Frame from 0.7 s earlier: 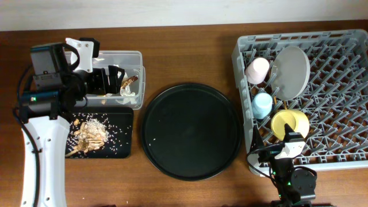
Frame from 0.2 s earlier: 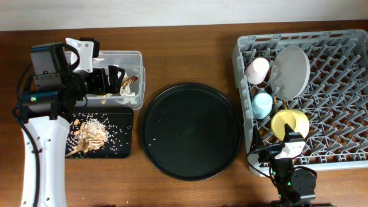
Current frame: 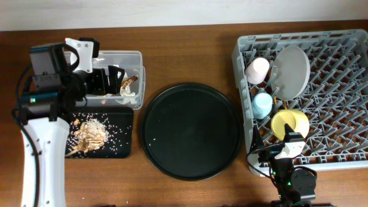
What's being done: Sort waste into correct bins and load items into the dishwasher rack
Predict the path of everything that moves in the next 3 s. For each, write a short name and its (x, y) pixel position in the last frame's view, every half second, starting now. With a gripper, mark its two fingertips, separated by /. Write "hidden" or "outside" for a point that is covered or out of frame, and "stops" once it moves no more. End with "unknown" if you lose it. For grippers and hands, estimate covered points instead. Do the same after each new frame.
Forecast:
robot's left gripper: (94, 70)/(124, 72) (102, 90)/(142, 111) (120, 119)/(151, 136) (109, 124)/(141, 134) (95, 131)/(127, 132) (92, 131)/(124, 132) (92, 131)/(124, 132)

